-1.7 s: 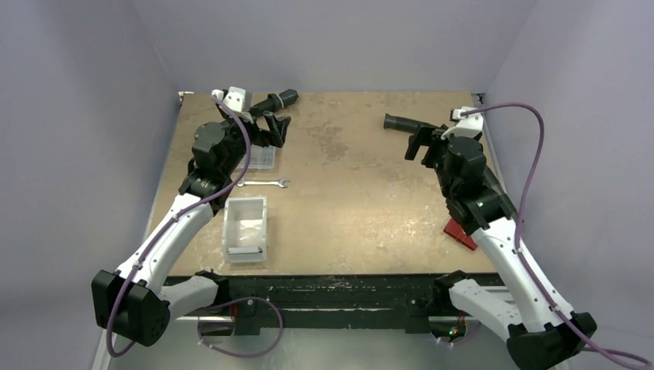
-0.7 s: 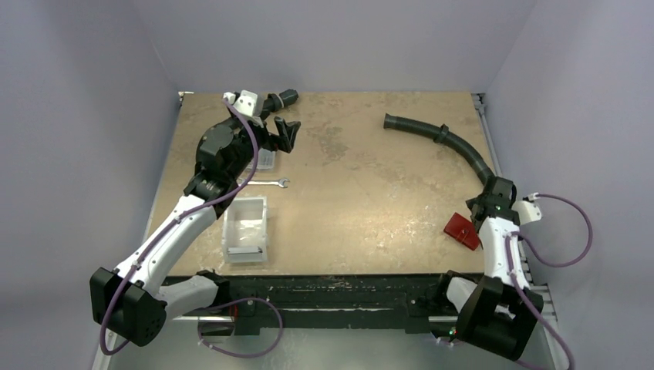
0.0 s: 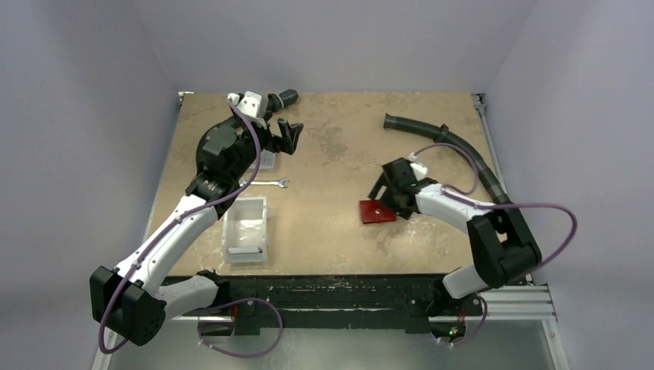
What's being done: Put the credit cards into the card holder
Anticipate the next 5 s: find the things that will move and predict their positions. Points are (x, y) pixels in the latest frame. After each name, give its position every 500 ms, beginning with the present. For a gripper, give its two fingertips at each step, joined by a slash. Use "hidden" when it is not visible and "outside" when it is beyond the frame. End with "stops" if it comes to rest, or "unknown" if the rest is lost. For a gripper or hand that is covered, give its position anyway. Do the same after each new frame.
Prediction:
red card holder: (377, 212) (342, 227) (316, 239) (310, 243) (316, 239) (331, 228) (337, 222) (341, 225) (345, 230) stops
robot's left gripper: (271, 113)/(302, 124) (280, 114)/(309, 123) (289, 130)/(315, 133) (307, 214)/(319, 215) (291, 248)/(315, 248) (313, 219)/(334, 224) (313, 226)/(329, 228) (326, 234)/(335, 235) (313, 231)/(334, 236) (338, 222)/(346, 224) (339, 223)/(345, 225)
robot's right gripper: (374, 197)/(397, 210) (351, 203)/(372, 206) (325, 222)/(346, 222) (333, 214)/(343, 213) (331, 228)/(341, 227) (336, 246)/(341, 248) (352, 206)/(365, 209) (346, 223)/(350, 224) (347, 231)/(355, 232) (352, 228)/(354, 229) (351, 227)/(353, 228)

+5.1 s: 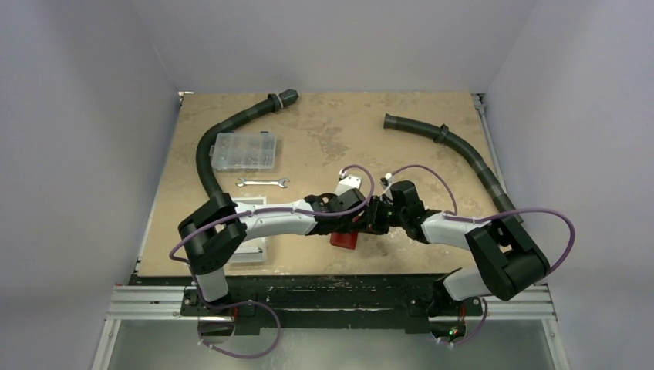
red card holder: (346, 231) (344, 230) (341, 230) (337, 229) (335, 228) (335, 227) (338, 227) (338, 227) (340, 228) (334, 227) (329, 229)
robot's left gripper: (343, 224)/(344, 224) (335, 231)/(336, 231) (325, 231)/(326, 231) (324, 233)/(324, 233) (311, 237)/(312, 237) (308, 241)/(310, 241) (308, 238)/(309, 238) (306, 231)/(307, 231) stops
robot's right gripper: (351, 227)/(353, 228) (350, 225)/(353, 226) (338, 232)/(363, 225) (333, 250)/(357, 239) (348, 232)/(365, 234) (355, 223)/(378, 224) (349, 218)/(367, 216) (344, 230)/(356, 228) (345, 225)/(366, 221) (338, 228)/(354, 226) (329, 233)/(344, 230)

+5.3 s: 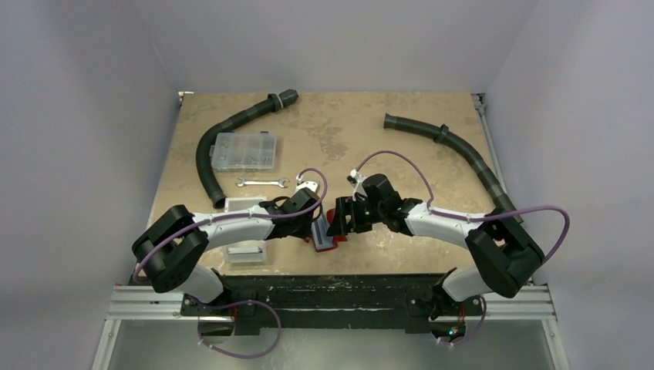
red card holder: (327, 230) (327, 230) (332, 230) (338, 231) (340, 232) (339, 232) (339, 232) (341, 234) (343, 235) (345, 234) (351, 231)
robot's left gripper: (306, 230)/(307, 230) (306, 230)/(307, 230) (309, 230)/(310, 230) (313, 227)/(314, 227) (313, 226)/(314, 227) (311, 228)/(312, 228) (309, 228)/(310, 228) (308, 228)/(309, 228) (318, 216)/(325, 217) (330, 228)/(331, 228) (334, 230)/(335, 230)
robot's right gripper: (327, 233)/(343, 230) (325, 232)/(340, 229) (329, 233)/(346, 231) (337, 228)/(362, 221) (328, 224)/(347, 213) (322, 238)/(343, 223) (325, 238)/(347, 226) (333, 237)/(342, 233) (336, 236)/(346, 234) (336, 236)/(346, 234) (341, 233)/(353, 232)

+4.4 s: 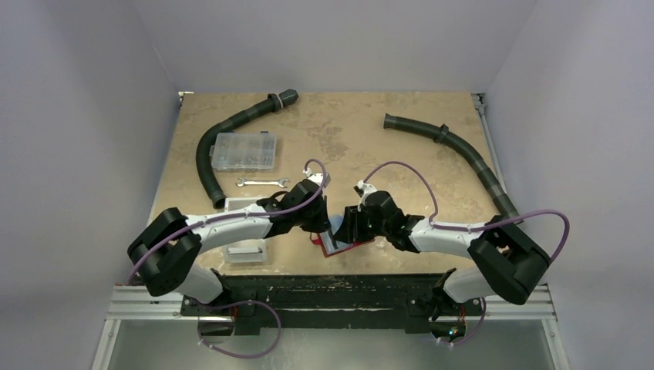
red card holder: (344, 234) (350, 231) (356, 228) (361, 226) (361, 226) (362, 226) (362, 226) (362, 226) (361, 226) (357, 226) (350, 227)
robot's left gripper: (329, 226)/(330, 226) (334, 231)/(335, 231) (329, 231)/(330, 231) (333, 229)/(334, 229) (353, 226)/(354, 226) (352, 227)/(353, 227) (351, 228)/(352, 228) (351, 228)/(352, 228) (351, 228)/(352, 228) (343, 228)/(344, 228) (334, 227)/(335, 227)
robot's right gripper: (336, 236)/(346, 234) (339, 234)/(350, 233) (360, 220)/(383, 224) (364, 220)/(386, 220) (369, 213)/(386, 214) (367, 220)/(386, 222) (366, 222)/(385, 224) (367, 222)/(386, 224) (361, 224)/(379, 225) (350, 222)/(365, 223) (342, 222)/(355, 223)

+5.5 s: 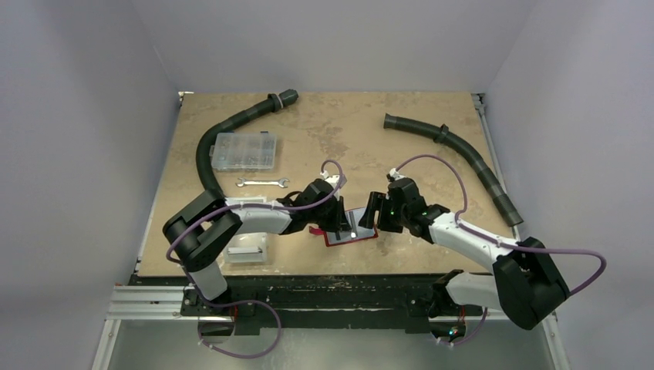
robot's left gripper: (349, 228)/(350, 228) (351, 228)/(352, 228) (350, 230)/(351, 230) (345, 227)/(346, 227) (316, 215)/(317, 216) (336, 223)/(337, 223) (316, 213)/(328, 215) (243, 231)/(270, 209) (237, 240)/(256, 211) (233, 258)/(245, 231) (238, 264)/(248, 241)
robot's right gripper: (360, 223)/(378, 226) (356, 226)/(372, 227) (352, 226)/(366, 227) (345, 225)/(357, 225) (321, 233)/(332, 231) (345, 224)/(354, 224) (346, 221)/(358, 219) (330, 219)/(342, 214) stops

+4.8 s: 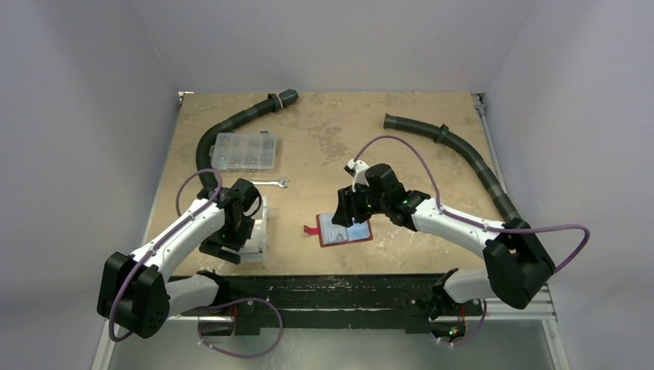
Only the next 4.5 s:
black credit card: (244, 250) (244, 250) (244, 253) (243, 255) (242, 257) (242, 253) hidden (270, 183) (296, 203) (323, 222)
robot's left gripper: (237, 262)/(247, 238) (239, 265)/(247, 247) (239, 263)/(245, 251) (240, 261)/(244, 252) (241, 257)/(242, 254) (241, 251)/(242, 249) (241, 231)/(241, 229) (283, 178)/(284, 177) (326, 213)/(327, 213) (328, 230)/(329, 229)
robot's right gripper: (333, 220)/(344, 214) (333, 220)/(344, 214) (333, 220)/(343, 214) (333, 220)/(344, 215) (333, 220)/(344, 215) (333, 221)/(344, 215) (333, 221)/(344, 215) (342, 215)/(353, 214) (360, 221)/(361, 221) (361, 222)/(361, 222)

